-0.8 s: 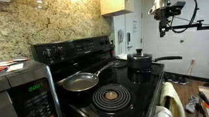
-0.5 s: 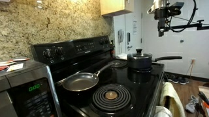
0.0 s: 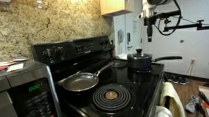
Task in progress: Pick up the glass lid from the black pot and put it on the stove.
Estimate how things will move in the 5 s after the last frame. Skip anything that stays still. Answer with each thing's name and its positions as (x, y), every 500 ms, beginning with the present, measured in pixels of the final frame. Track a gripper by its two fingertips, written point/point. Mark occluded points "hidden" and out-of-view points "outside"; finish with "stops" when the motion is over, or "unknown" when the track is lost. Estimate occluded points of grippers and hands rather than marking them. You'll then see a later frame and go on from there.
glass lid with black knob: (139, 55) (139, 55) (139, 55) (139, 55) (138, 55) (139, 53) (139, 51) (134, 47) (127, 45) (122, 47) (122, 53)
robot gripper: (150, 42)/(150, 40) (144, 49)/(144, 46) (140, 52)/(140, 50) (138, 53)/(139, 51) (138, 52)/(138, 51) (138, 51)/(139, 50) (139, 48)/(139, 47) (133, 44)/(134, 43) (127, 42)/(128, 41) (121, 43)/(123, 42) (121, 49)/(123, 48)

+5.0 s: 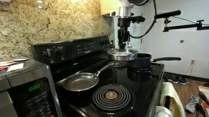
glass lid with black knob: (122, 53) (139, 61) (139, 64) (125, 76) (116, 86) (112, 93) (113, 94) stops
robot gripper: (121, 49)/(123, 48) (136, 55)/(139, 54) (136, 58)/(140, 57) (123, 68)/(127, 69) (113, 77)/(118, 79) (109, 83)/(115, 85) (109, 84)/(115, 86) (109, 85)/(115, 86) (108, 86)/(114, 87) (107, 85)/(115, 87) (103, 80)/(117, 84)

